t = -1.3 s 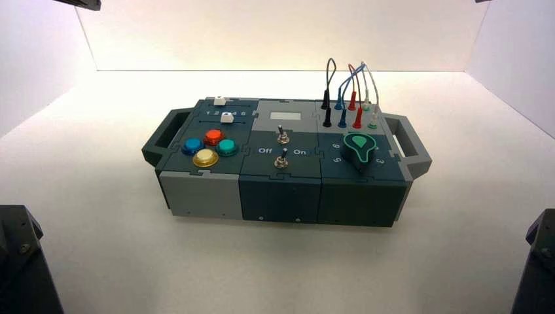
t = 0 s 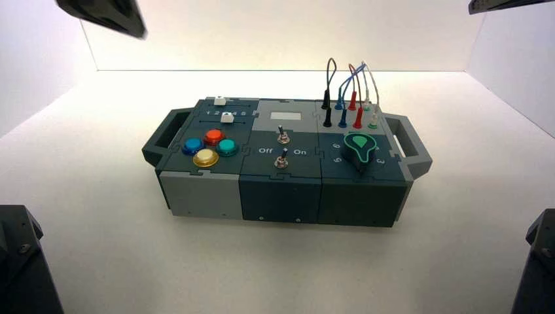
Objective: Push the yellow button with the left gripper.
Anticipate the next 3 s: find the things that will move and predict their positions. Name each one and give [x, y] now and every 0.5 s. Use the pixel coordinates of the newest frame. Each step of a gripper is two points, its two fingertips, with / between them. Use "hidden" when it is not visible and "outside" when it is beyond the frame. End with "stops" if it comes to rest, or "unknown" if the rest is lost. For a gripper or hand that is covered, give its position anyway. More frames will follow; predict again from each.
robot's left gripper: [134, 32]/[134, 32] [158, 86]/[158, 86] [194, 121]/[194, 121] [203, 136]/[203, 136] [206, 151]/[206, 151] [213, 150]/[213, 150] [178, 116]/[178, 116]
robot's right gripper: outside [487, 11]/[487, 11] stops

